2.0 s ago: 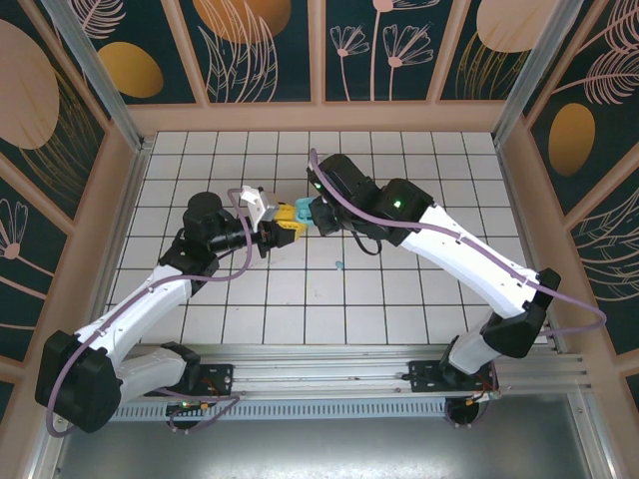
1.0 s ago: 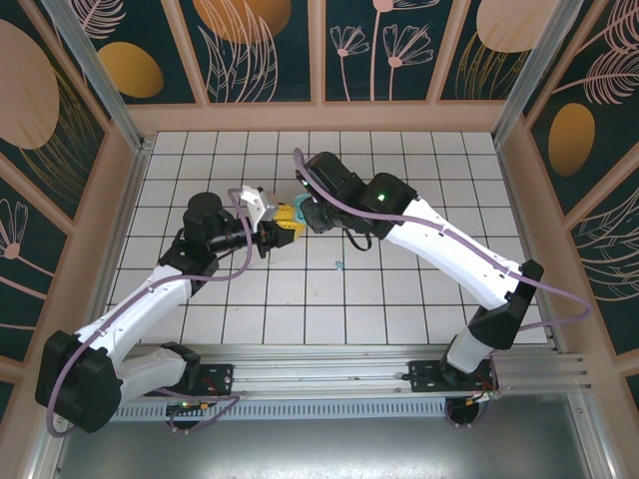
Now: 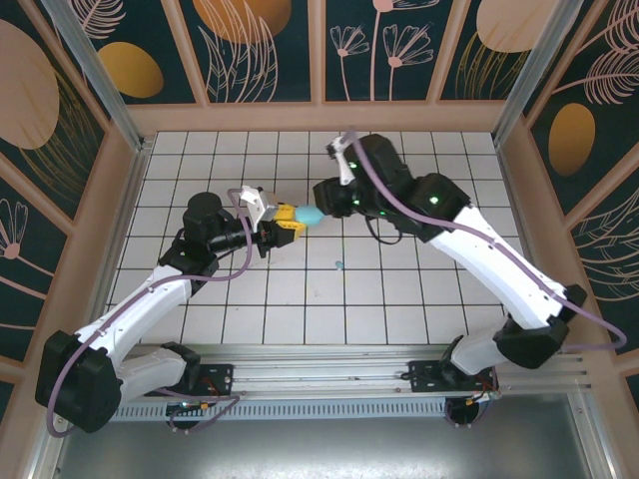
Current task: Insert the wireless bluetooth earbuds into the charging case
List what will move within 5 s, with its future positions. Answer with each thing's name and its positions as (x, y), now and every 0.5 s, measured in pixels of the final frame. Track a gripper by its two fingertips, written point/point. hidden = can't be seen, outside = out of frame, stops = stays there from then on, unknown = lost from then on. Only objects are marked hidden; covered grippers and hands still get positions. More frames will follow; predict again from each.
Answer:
robot's right gripper: (319, 192)/(333, 188) (359, 205)/(374, 205) (321, 224)/(339, 213) (313, 227)/(332, 213) (318, 209)/(338, 197) (331, 202)/(351, 192) (371, 202)/(389, 205) (338, 255)/(350, 257) (333, 260)/(343, 261) (335, 264)/(345, 264) (337, 266)/(345, 266)

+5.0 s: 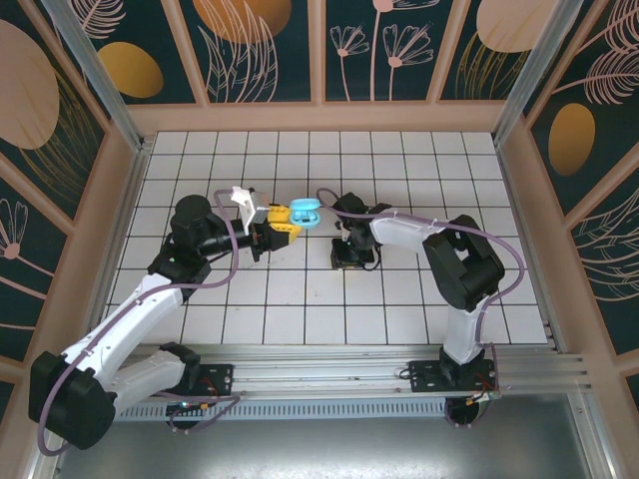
robot's right gripper: (337, 266)/(345, 266) (340, 262)/(345, 262) (362, 229)/(366, 229) (337, 204)/(342, 203) (314, 211)/(318, 210) (304, 209)/(309, 208) (300, 211)/(309, 210) stops

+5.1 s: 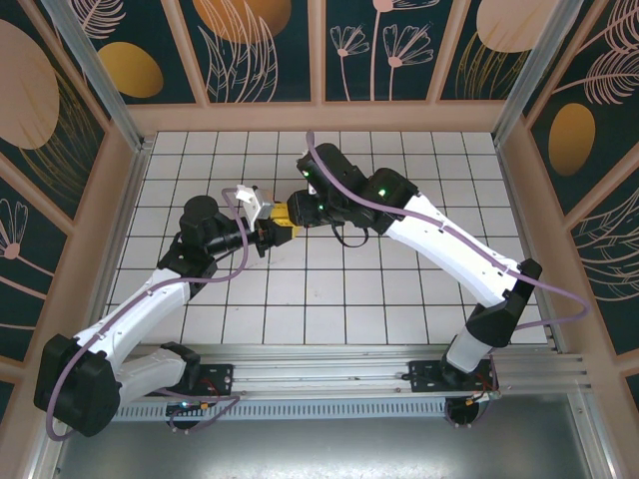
robot's right gripper: (295, 210)/(308, 208) (294, 208)/(306, 206) (296, 207)/(305, 206) (303, 205)/(307, 204) (306, 206)/(308, 205) (310, 199)/(316, 199) (305, 205)/(317, 204) stops

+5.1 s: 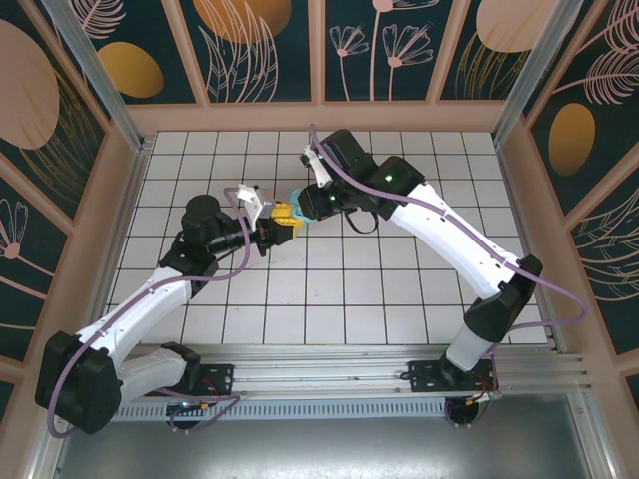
light blue earbud: hidden (301, 203) (310, 199) (323, 193) (347, 198) (359, 231) (356, 253) stops
robot's right gripper: (305, 204)/(314, 201) (308, 202)/(311, 201) (318, 197)/(319, 197) (330, 191)/(331, 190) (354, 195)/(355, 195) (365, 240)/(365, 240) (361, 253)/(362, 253) (357, 252)/(365, 253) (343, 213)/(357, 207) (312, 229)/(331, 210) (312, 217)/(333, 199)

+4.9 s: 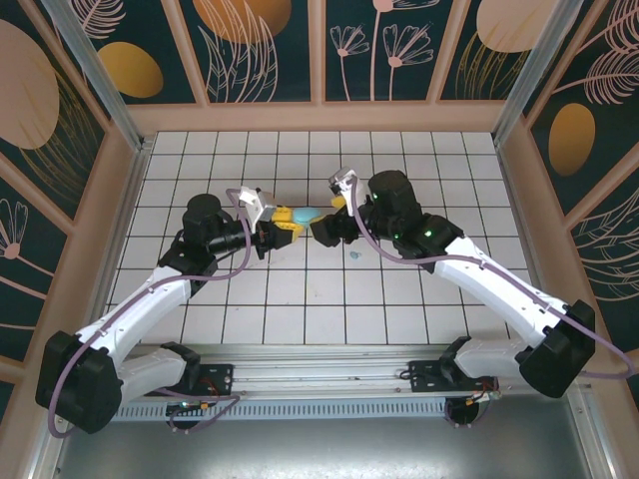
robot's right gripper: (312, 222)/(332, 203) (317, 202)/(339, 188) (329, 195)/(349, 183) (314, 228)/(332, 211) (311, 229)/(329, 212) (313, 216)/(331, 201) (314, 203)/(332, 195) (312, 208)/(328, 201) (313, 208)/(328, 200) (315, 207)/(330, 198) (356, 186)/(372, 185)

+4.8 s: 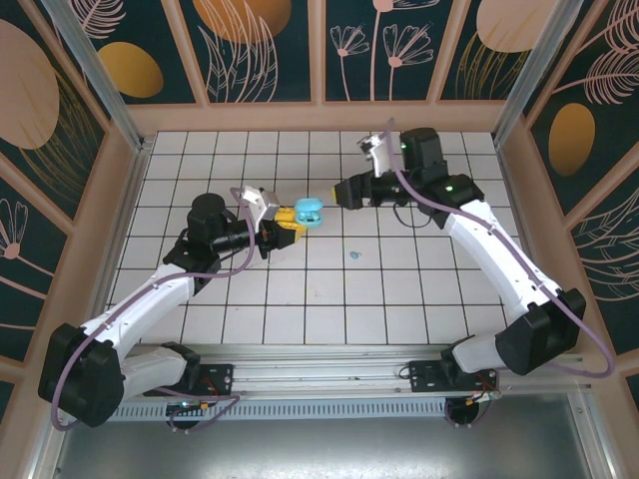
robot's right gripper: (331, 193)/(348, 186) (355, 218)/(369, 218) (346, 249)/(358, 243) (350, 256)/(358, 250) (352, 256)/(358, 251) (355, 252)/(357, 251) (347, 230)/(350, 229) (316, 233)/(319, 232) (309, 222)/(312, 221) (312, 204)/(314, 203) (308, 199)/(310, 198)

